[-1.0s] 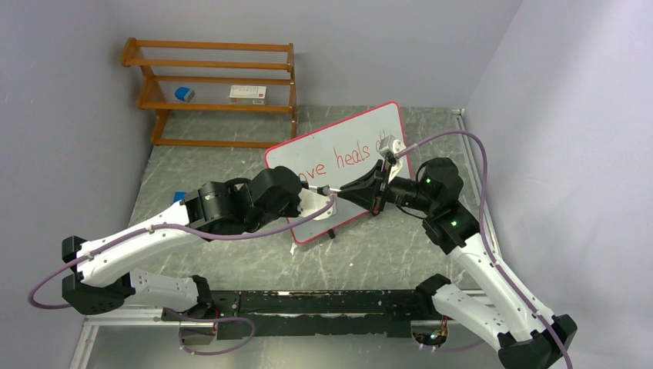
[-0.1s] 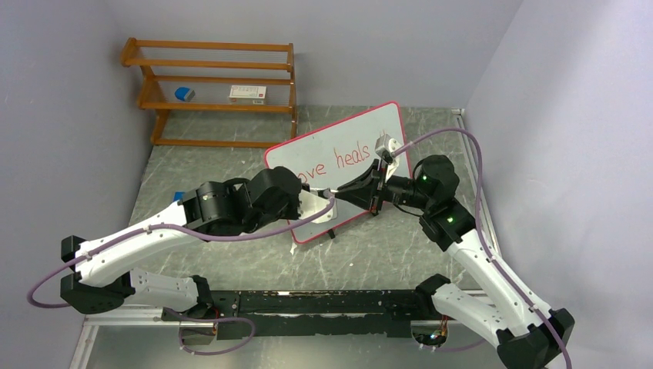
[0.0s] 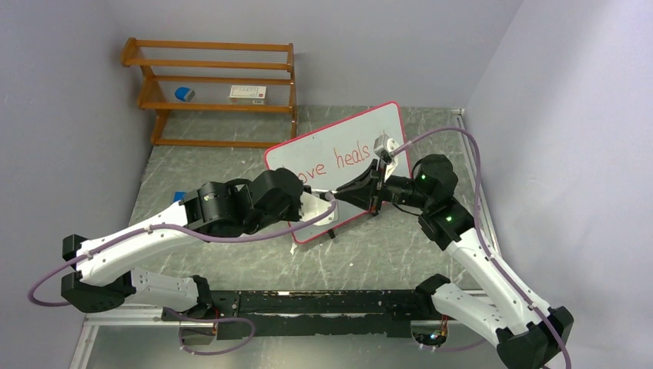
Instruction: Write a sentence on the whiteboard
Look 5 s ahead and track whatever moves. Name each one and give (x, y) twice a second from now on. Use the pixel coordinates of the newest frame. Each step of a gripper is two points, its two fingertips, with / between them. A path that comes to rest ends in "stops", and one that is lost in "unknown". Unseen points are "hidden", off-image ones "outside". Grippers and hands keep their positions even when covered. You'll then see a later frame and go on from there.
white marker with red cap: (329, 191) (330, 192) (332, 191) (337, 183) (343, 172) (348, 168) (347, 170) (345, 167) (343, 158) (341, 159) (361, 158)
robot's left gripper: (292, 188)/(292, 191) (294, 190)/(294, 193) (294, 177)/(294, 193) (277, 143)/(302, 174) (282, 145)/(318, 149) (313, 145)/(332, 138) (333, 144)/(334, 143) (333, 144)/(334, 143) (331, 133)/(332, 132) (329, 132)/(329, 131) (312, 134)/(322, 130)
robot's right gripper: (335, 192)/(336, 190) (332, 195)/(332, 193) (331, 193)/(332, 191) (340, 185)/(341, 183) (352, 176)/(353, 174) (356, 175)/(357, 173) (355, 177)/(356, 175) (353, 174)/(355, 173) (350, 163)/(351, 162) stops

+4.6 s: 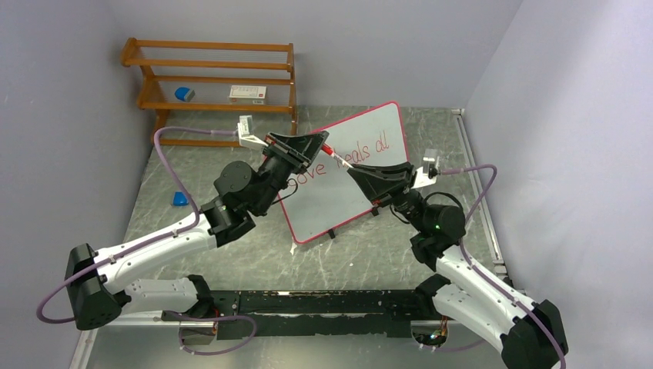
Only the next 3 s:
white marker with red cap: (341, 160) (368, 157) (403, 164) hidden hidden (431, 209) (432, 208)
robot's left gripper: (327, 134)/(328, 133) (289, 122)/(304, 116) (211, 151)/(244, 145) (175, 170)/(211, 160) (163, 173)/(198, 162) (157, 179)/(192, 168) (138, 186)/(175, 178)
robot's right gripper: (351, 165)/(351, 164) (361, 163)/(362, 163) (411, 169)/(413, 170) (436, 198)/(437, 199) (439, 199)/(441, 201) (432, 196)/(446, 209) (454, 171)/(482, 191)

